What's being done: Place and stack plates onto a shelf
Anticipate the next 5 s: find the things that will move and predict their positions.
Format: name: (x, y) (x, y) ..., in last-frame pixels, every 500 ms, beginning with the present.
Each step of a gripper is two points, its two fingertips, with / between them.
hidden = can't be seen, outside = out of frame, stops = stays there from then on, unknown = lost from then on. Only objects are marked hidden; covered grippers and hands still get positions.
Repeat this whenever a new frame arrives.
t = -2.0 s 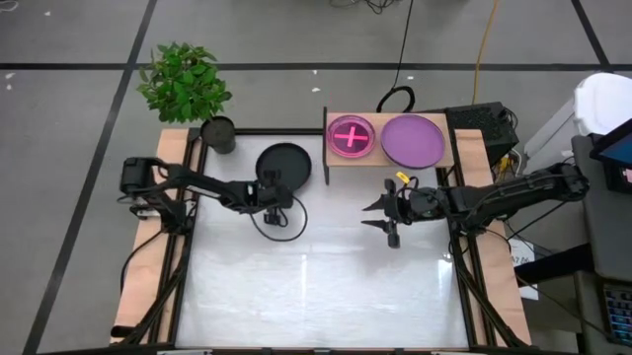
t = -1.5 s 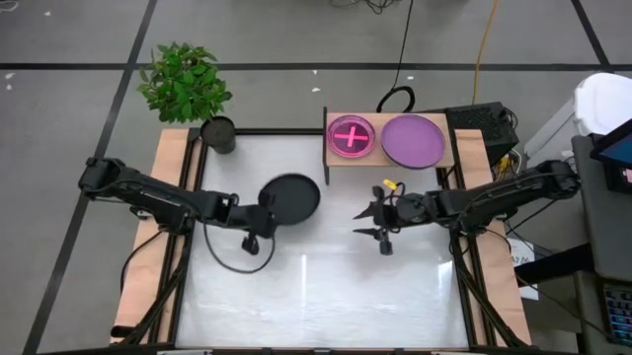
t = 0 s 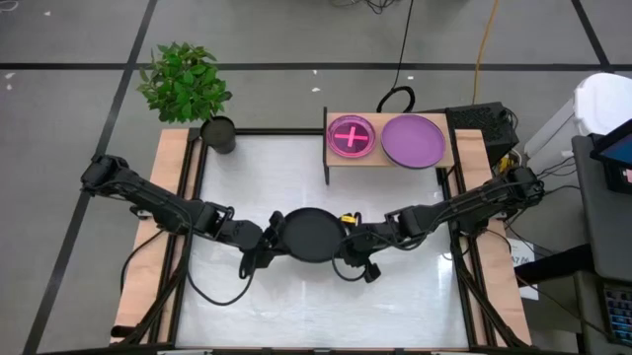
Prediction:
black plate: (312, 235) (326, 215) (340, 196) (354, 174) (386, 143) (408, 128) (412, 136) stops
robot's left gripper: (291, 250)/(290, 252) (303, 237)/(298, 250) (296, 215)/(297, 231) (285, 205)/(289, 221) (283, 204)/(286, 220) (279, 208)/(283, 222) (279, 211)/(284, 224) (280, 213)/(284, 227) (279, 223)/(280, 235) (267, 221)/(267, 223) (268, 219)/(268, 221)
robot's right gripper: (334, 253)/(334, 252) (337, 249)/(337, 249) (352, 235)/(352, 235) (362, 206)/(362, 206) (382, 165)/(382, 165) (403, 155)/(403, 155) (408, 159)/(408, 159) (405, 162)/(408, 156) (382, 179)/(384, 172) (374, 197)/(375, 193) (378, 209)/(378, 209)

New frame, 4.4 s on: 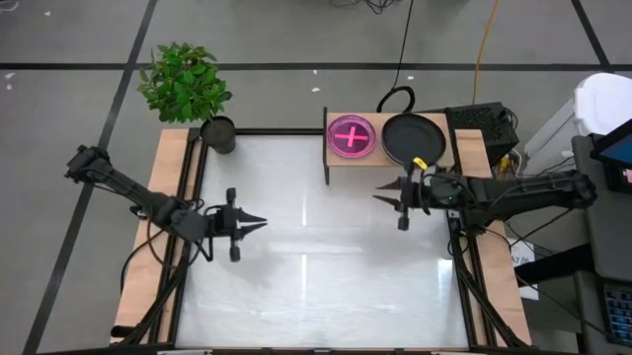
robot's left gripper: (268, 221)/(268, 224) (268, 219)/(268, 222) (266, 219)/(266, 222) (259, 220)/(259, 222) (254, 218)/(253, 221) (250, 217)/(250, 219) (247, 216)/(247, 218) (247, 216)/(247, 217) (248, 214)/(248, 214) (249, 211)/(249, 211) (249, 201)/(249, 201)
robot's right gripper: (373, 195)/(374, 188) (377, 206)/(377, 206) (381, 213)/(381, 213) (384, 214)/(384, 214) (387, 220)/(387, 220) (394, 218)/(394, 218) (396, 216)/(396, 216) stops

